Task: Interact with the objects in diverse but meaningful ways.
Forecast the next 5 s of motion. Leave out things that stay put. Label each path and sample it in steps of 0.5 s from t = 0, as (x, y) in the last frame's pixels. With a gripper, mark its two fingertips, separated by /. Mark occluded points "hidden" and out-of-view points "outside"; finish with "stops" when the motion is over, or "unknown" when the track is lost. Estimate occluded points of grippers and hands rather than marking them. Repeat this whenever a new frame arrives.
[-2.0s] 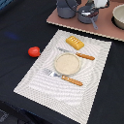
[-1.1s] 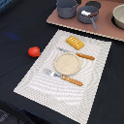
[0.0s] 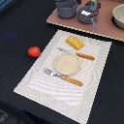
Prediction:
gripper: (96, 4)/outside (91, 15)/(103, 6) (86, 24)/(98, 16) (80, 29)/(92, 22) (75, 34)/(86, 27) (72, 37)/(83, 30) (72, 39)/(82, 31) (71, 42)/(82, 34) (69, 44)/(79, 36) (67, 44)/(77, 37) (67, 44)/(77, 37)

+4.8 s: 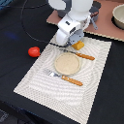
yellow toy bread loaf: (75, 43) (75, 43) (76, 42) (76, 31) (74, 21) (60, 19) (45, 24) (28, 35) (19, 44) (16, 52) (14, 58)
gripper: (67, 45)/(77, 37) (69, 43)/(76, 38) (70, 41)/(77, 37) (74, 32)/(82, 28) (66, 17)/(76, 14) (52, 12)/(64, 10) (38, 19)/(50, 18) (21, 29)/(35, 29) (3, 42)/(18, 43) (1, 51)/(15, 49) (4, 56)/(15, 50)

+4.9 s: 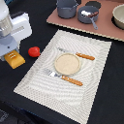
yellow toy bread loaf: (14, 58) (16, 62) (19, 65) (20, 69) (21, 72) stops
gripper: (4, 56)/(15, 50) (6, 59)/(17, 53) (10, 63)/(19, 57) (12, 68)/(21, 62) (12, 71)/(23, 64) (8, 69)/(24, 59) (9, 65)/(25, 54) (16, 61)/(31, 50) (22, 51)/(35, 41) (29, 43)/(39, 32) (33, 43)/(38, 31)

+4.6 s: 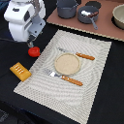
red toy tomato: (34, 52) (34, 52) (34, 52) (34, 52) (34, 52) (34, 52) (34, 51) (36, 42) (39, 31) (42, 21) (47, 11)
gripper: (31, 43)/(39, 31) (33, 44)/(38, 32) (33, 48)/(37, 36) (33, 51)/(38, 39) (34, 53)/(38, 42) (34, 54)/(38, 45) (35, 53)/(37, 47) (36, 46)/(39, 39) (38, 35)/(41, 29) (42, 24)/(44, 18) (48, 14)/(49, 9)

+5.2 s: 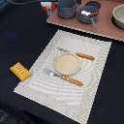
red toy tomato: (49, 8) (53, 2) hidden hidden hidden (64, 0) (67, 6) (70, 5) stops
gripper: (49, 11)/(50, 6) (58, 1)/outside outside outside outside (67, 2)/outside (68, 2)/outside outside outside outside outside

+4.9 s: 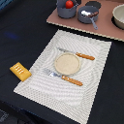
gripper: outside outside (36, 15)/(40, 3) (19, 32)/(27, 19) (13, 44)/(23, 30) (12, 51)/(25, 38) (7, 61)/(24, 49) (8, 66)/(24, 55) (12, 70)/(27, 59) (15, 73)/(29, 62) (15, 74)/(29, 63)

